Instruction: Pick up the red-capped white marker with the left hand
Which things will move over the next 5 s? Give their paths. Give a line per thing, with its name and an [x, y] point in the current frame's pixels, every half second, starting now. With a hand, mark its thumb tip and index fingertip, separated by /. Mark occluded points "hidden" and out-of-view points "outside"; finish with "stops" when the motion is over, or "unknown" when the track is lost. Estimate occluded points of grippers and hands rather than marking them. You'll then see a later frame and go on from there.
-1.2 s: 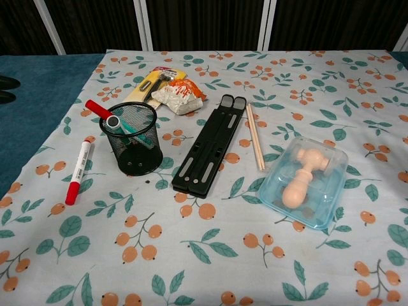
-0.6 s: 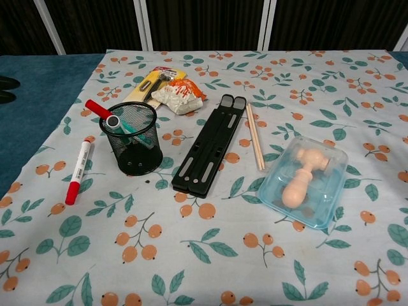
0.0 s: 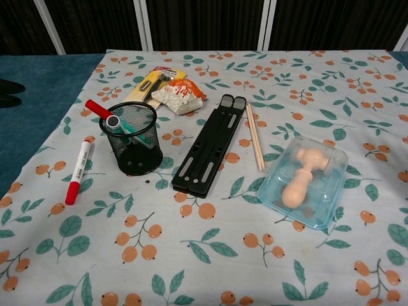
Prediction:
red-capped white marker: [78, 172] [78, 172] [78, 172] [78, 172] [78, 172] [77, 173] [68, 176] [57, 160] [57, 92] [85, 45] [135, 58]
left robot hand: [0, 140]/[21, 102] [14, 163]/[45, 132] [37, 177]/[67, 156] [55, 177]/[83, 163] [63, 179]/[89, 168] [66, 182]/[85, 172] [66, 183]/[74, 175] [57, 166]/[65, 156] [57, 100]/[57, 87] [87, 52]/[83, 36] [138, 60]/[135, 45]

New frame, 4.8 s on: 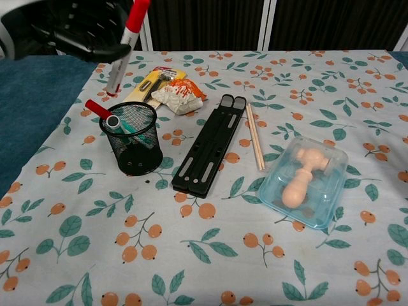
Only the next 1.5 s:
red-capped white marker: [127, 46] [145, 75] [147, 124] [129, 129]
left robot hand: [131, 48]/[127, 33] [149, 78]/[146, 63] [140, 105]/[152, 85] [118, 92]/[133, 48]

